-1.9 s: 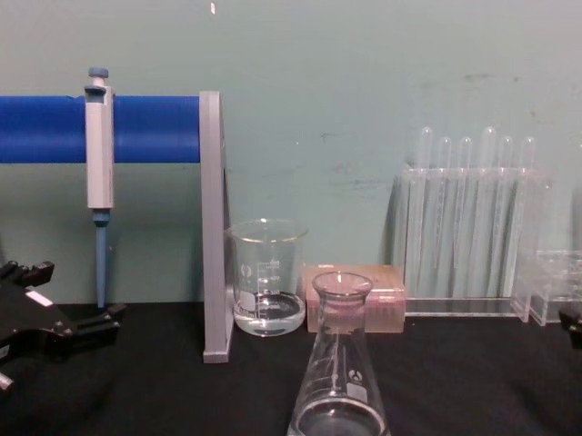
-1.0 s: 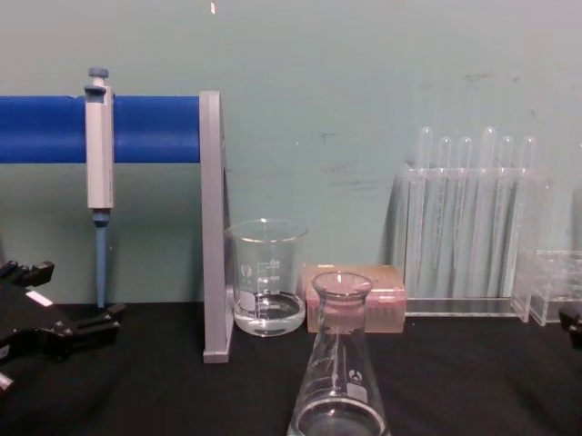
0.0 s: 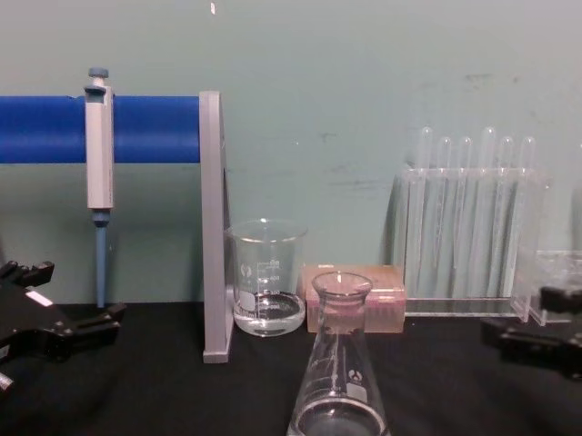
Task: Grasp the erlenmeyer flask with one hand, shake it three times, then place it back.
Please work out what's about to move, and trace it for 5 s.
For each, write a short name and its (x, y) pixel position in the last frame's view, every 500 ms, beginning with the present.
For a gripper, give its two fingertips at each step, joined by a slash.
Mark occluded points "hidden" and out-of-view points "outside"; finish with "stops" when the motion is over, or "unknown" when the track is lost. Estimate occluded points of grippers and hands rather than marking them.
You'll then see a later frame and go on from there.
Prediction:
glass erlenmeyer flask: (340, 372) (340, 372) (340, 372) (340, 372) (340, 372) (340, 372) (343, 372) (347, 364) (371, 293) (393, 226) (406, 218)
robot's right gripper: (485, 327)/(543, 295) (391, 348)/(445, 310) (316, 351)/(370, 309) (291, 337)/(347, 297) (290, 326)/(347, 288) (292, 324)/(345, 288) (305, 314)/(332, 296) (308, 308)/(334, 291) (338, 220)/(367, 208) (361, 150)/(391, 140) (374, 142)/(405, 132)

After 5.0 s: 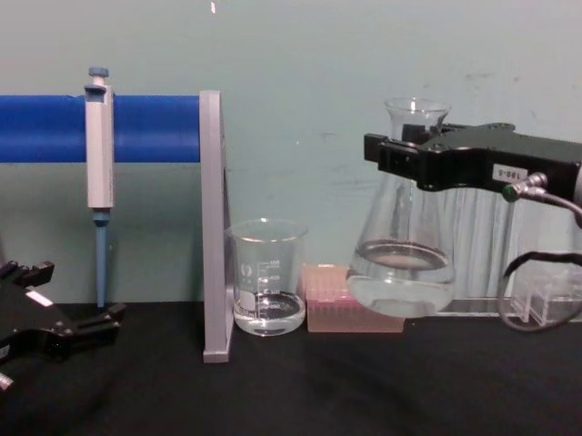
glass erlenmeyer flask: (406, 218) (405, 223) (405, 227) (368, 240) (323, 256) (277, 279) (240, 304) (269, 274) (353, 241) (423, 237) (447, 243)
robot's right gripper: (374, 142)/(405, 132) (377, 151)/(407, 141) (375, 152)/(405, 142) (369, 154)/(399, 144) (306, 165)/(336, 153) (227, 187)/(258, 170) (186, 207)/(216, 185) (224, 184)/(254, 167) (320, 163)/(350, 152) (393, 164)/(424, 154) (418, 169)/(448, 160)

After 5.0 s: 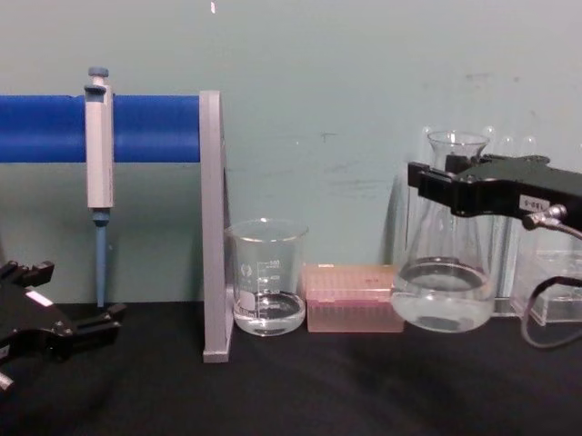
glass erlenmeyer flask: (447, 243) (385, 257) (319, 276) (284, 286) (301, 273) (319, 260) (369, 243) (440, 223) (467, 222) (467, 223) (404, 229)
robot's right gripper: (418, 169)/(448, 160) (363, 179)/(393, 168) (278, 192)/(307, 178) (211, 214)/(240, 193) (189, 224)/(219, 202) (253, 188)/(282, 172) (340, 158)/(370, 148) (415, 148)/(446, 139) (464, 146)/(496, 139) (440, 149)/(472, 141) (375, 151)/(406, 142)

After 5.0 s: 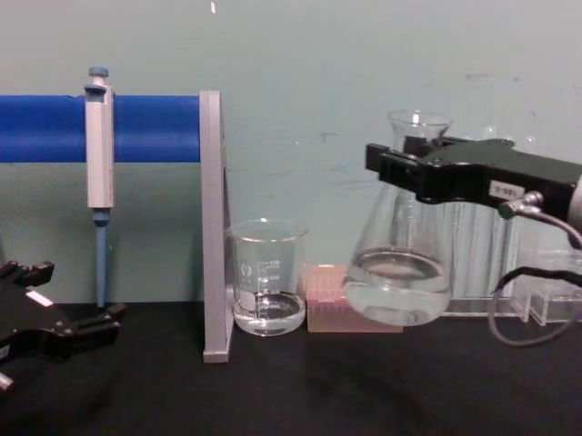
glass erlenmeyer flask: (404, 229) (367, 235) (364, 269) (361, 304) (357, 338) (357, 349) (357, 361) (356, 366) (356, 366) (362, 368) (362, 368)
robot's right gripper: (375, 151)/(406, 142) (335, 156)/(366, 146) (327, 176)/(357, 166) (325, 216)/(354, 205) (323, 263)/(351, 251) (320, 292)/(348, 279) (319, 298)/(347, 285) (321, 302)/(349, 289) (321, 303)/(349, 289) (306, 311)/(363, 284) (304, 312)/(366, 283)

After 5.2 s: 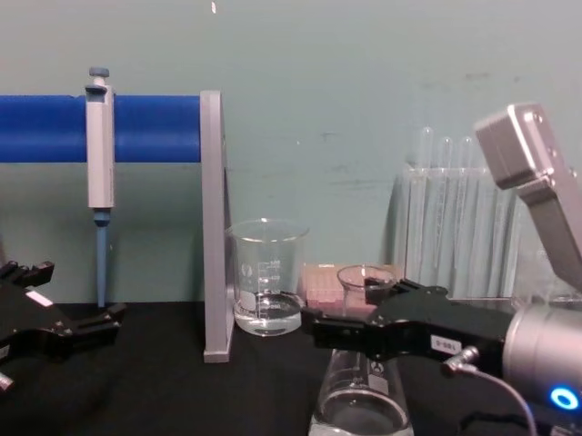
robot's right gripper: (306, 314)/(367, 285) (342, 326)/(402, 294) (389, 328)/(447, 292) (445, 243)/(511, 220) (457, 262)/(529, 249) (452, 316)/(522, 301) (451, 327)/(521, 311) stops

